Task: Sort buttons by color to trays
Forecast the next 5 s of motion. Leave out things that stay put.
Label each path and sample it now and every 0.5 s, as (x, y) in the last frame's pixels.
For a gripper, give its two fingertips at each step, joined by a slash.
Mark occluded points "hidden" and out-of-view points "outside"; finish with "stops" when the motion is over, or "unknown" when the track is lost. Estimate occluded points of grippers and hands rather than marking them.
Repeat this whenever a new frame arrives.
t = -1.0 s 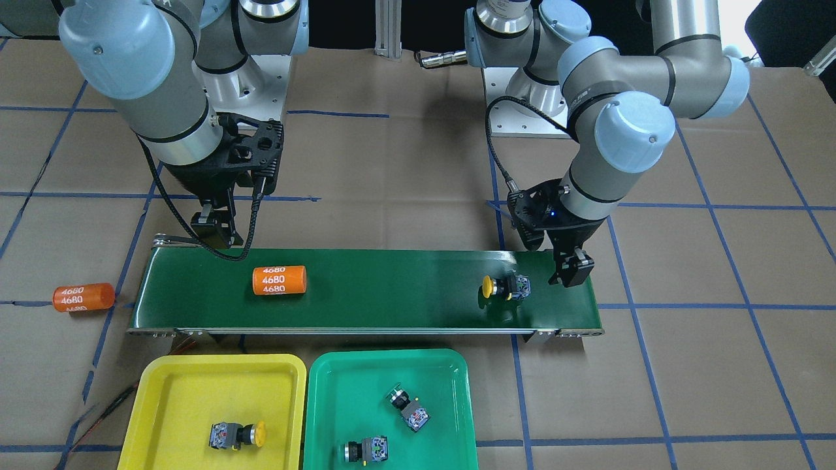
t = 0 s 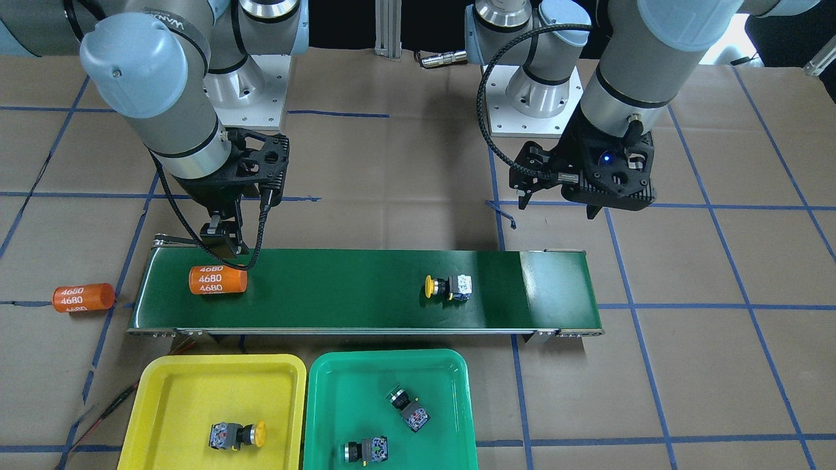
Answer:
yellow-capped push button: (448, 287) (420, 287) (393, 286) (365, 286) (339, 286) (306, 292) (279, 300) (243, 307) (213, 343) (221, 451) (232, 460)
orange cylinder: (218, 279) (188, 278) (158, 277) (134, 274) (124, 265) (125, 255) (128, 251) (128, 251) (128, 251) (128, 251) hidden
robot's left gripper: (584, 215)/(523, 205) (578, 197)/(513, 193) stops
robot's right gripper: (254, 200)/(244, 252) (271, 215)/(262, 265) (305, 234)/(298, 283) (345, 248)/(340, 295) (346, 256)/(342, 303) (315, 273)/(312, 310) (278, 291)/(275, 310) (236, 289)/(232, 310) (217, 337)/(211, 362) (222, 439)/(217, 467) (240, 448)/outside

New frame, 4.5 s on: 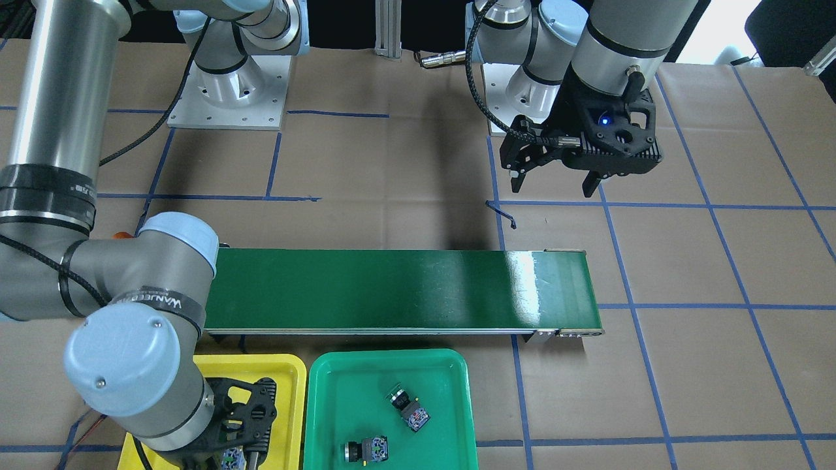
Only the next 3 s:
yellow-capped push button: (222, 460) (233, 460) (244, 460) stops
robot's right gripper: (224, 443)/outside (241, 446)/outside (221, 404)/outside (200, 291)/(147, 351) (216, 203)/(144, 221) (237, 181)/(169, 179) (230, 199)/(161, 195)

